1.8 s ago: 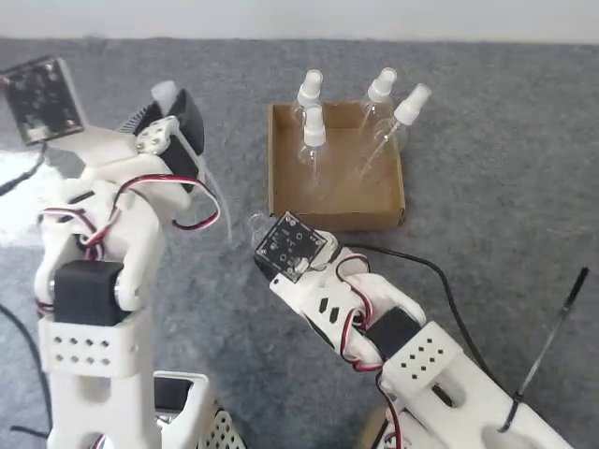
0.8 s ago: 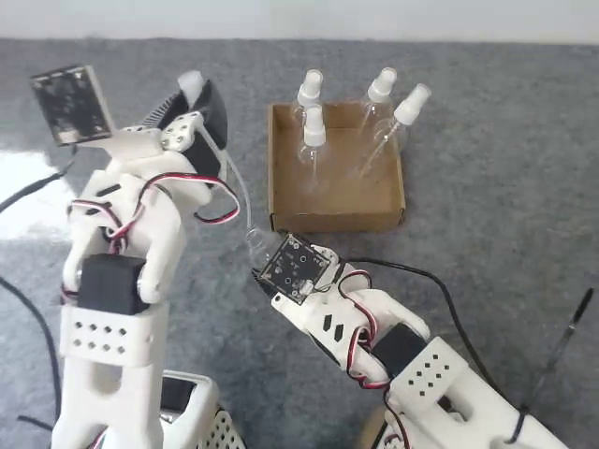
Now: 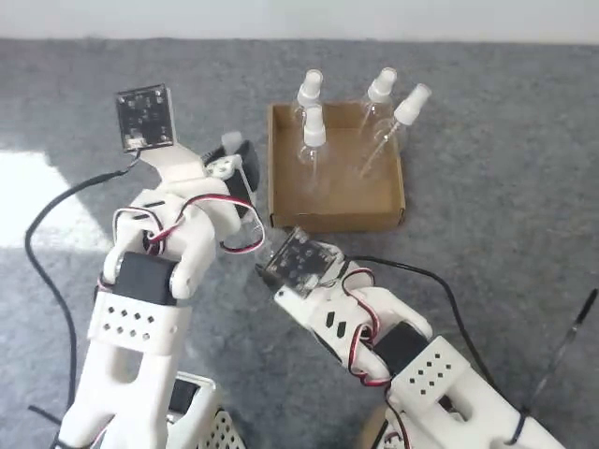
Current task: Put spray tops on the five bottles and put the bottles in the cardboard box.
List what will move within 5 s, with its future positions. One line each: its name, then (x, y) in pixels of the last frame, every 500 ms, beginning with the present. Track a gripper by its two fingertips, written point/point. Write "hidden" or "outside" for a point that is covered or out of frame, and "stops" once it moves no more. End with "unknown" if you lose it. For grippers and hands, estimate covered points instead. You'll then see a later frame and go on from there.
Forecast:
white spray top with tube: (242, 173) (275, 205) (278, 206) (279, 204) (282, 198) (290, 173) (305, 135) (295, 110) (269, 116) (297, 133) (341, 135)
clear plastic bottle: (283, 257) (294, 254) (299, 251) (303, 248) (307, 241) (310, 221) (318, 188) (308, 164) (282, 170) (297, 180) (328, 169)
left gripper: (225, 147)/(248, 141) (256, 184)/(278, 184) (256, 184)/(279, 186) (257, 182)/(282, 184) (258, 180)/(284, 181) (239, 171)/(280, 171) (224, 181)/(275, 187) (225, 199)/(281, 220) (230, 208)/(291, 241) (227, 209)/(289, 237) (207, 204)/(273, 219)
right gripper: (256, 266)/(286, 229) (261, 261)/(291, 220) (264, 256)/(293, 216) (270, 249)/(297, 210) (273, 242)/(304, 206) (281, 221)/(317, 193) (292, 187)/(334, 166) (281, 164)/(326, 143) (256, 171)/(300, 145) (273, 178)/(318, 153) (304, 164)/(351, 144)

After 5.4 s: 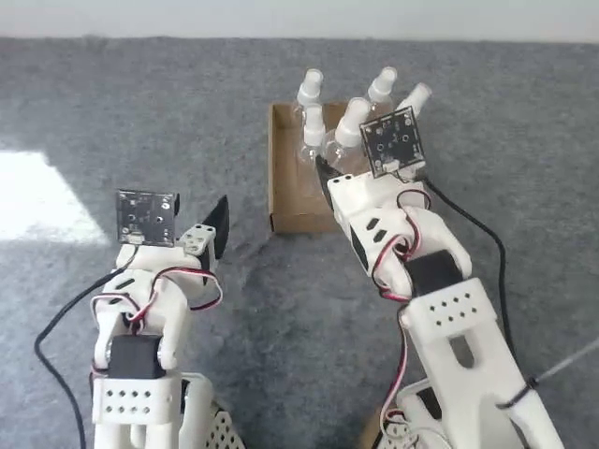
white spray top with tube: (351, 127) (356, 129) (362, 131) (361, 136) (358, 141) (355, 147) (365, 145) stops
clear plastic bottle: (341, 164) (347, 166) (353, 168) (353, 173) (353, 178) (352, 183) (359, 182) stops
left gripper: (178, 194)/(226, 195) (177, 193)/(225, 195) (177, 193)/(224, 195) (177, 193)/(224, 195) (177, 193)/(224, 195) (177, 193)/(224, 195) (177, 193)/(224, 195) (177, 193)/(224, 195) (177, 193)/(224, 195) (172, 195)/(218, 196) (145, 206)/(191, 203)
right gripper: (317, 155)/(361, 142) (324, 156)/(368, 145) (331, 157)/(374, 148) (332, 162)/(375, 153) (331, 168)/(374, 159) (331, 175)/(373, 164) (338, 174)/(379, 165) (338, 174)/(382, 163) (337, 171)/(398, 151) (343, 161)/(408, 143) (362, 206)/(423, 187)

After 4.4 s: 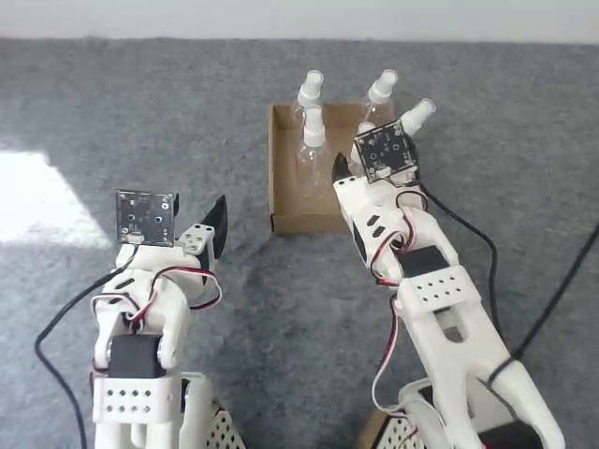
left gripper: (177, 193)/(224, 195) (150, 204)/(197, 201) (124, 215)/(170, 208) (135, 239)/(163, 234) (163, 289)/(176, 288) (168, 299)/(179, 299) stops
right gripper: (339, 152)/(405, 134) (358, 197)/(420, 178) (378, 241)/(434, 222) (388, 274)/(424, 260) (392, 303)/(407, 297) (392, 310)/(404, 305) stops

